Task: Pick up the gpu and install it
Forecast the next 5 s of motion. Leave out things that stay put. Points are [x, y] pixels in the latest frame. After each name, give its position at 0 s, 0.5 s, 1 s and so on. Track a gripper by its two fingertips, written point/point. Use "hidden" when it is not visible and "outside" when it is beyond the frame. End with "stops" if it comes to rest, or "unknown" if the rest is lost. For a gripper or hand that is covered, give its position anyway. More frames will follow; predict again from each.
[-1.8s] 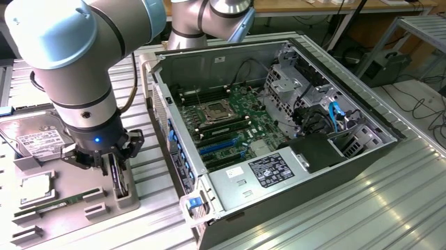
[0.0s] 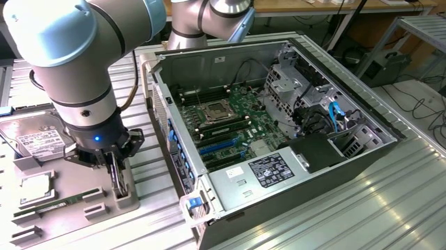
graphics card: [116, 170] [115, 170] [115, 169] [114, 168] [114, 167] [113, 166] [113, 165] [112, 164] [112, 163] stops
gripper: [120, 168]/[111, 171] [120, 167]/[110, 170] [120, 166]/[110, 169] [119, 165]/[110, 168] [119, 164]/[109, 167] [119, 163]/[109, 166] [119, 162]/[109, 165] [118, 161]/[109, 164] [118, 160]/[108, 162] [117, 158]/[107, 161] [117, 156]/[107, 159]

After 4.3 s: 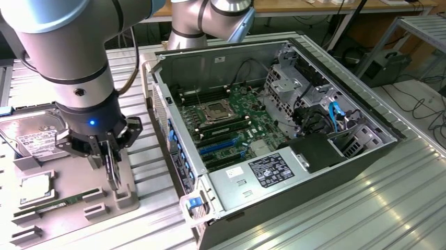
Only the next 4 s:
graphics card: [111, 162] [111, 160] [110, 159] [109, 157] [109, 156] [108, 154] [108, 152] [107, 150] [107, 148]
gripper: [118, 159]/[108, 161] [117, 157]/[107, 159] [117, 156]/[107, 158] [116, 154]/[106, 157] [116, 153]/[106, 156] [116, 152]/[105, 154] [115, 150]/[105, 152] stops

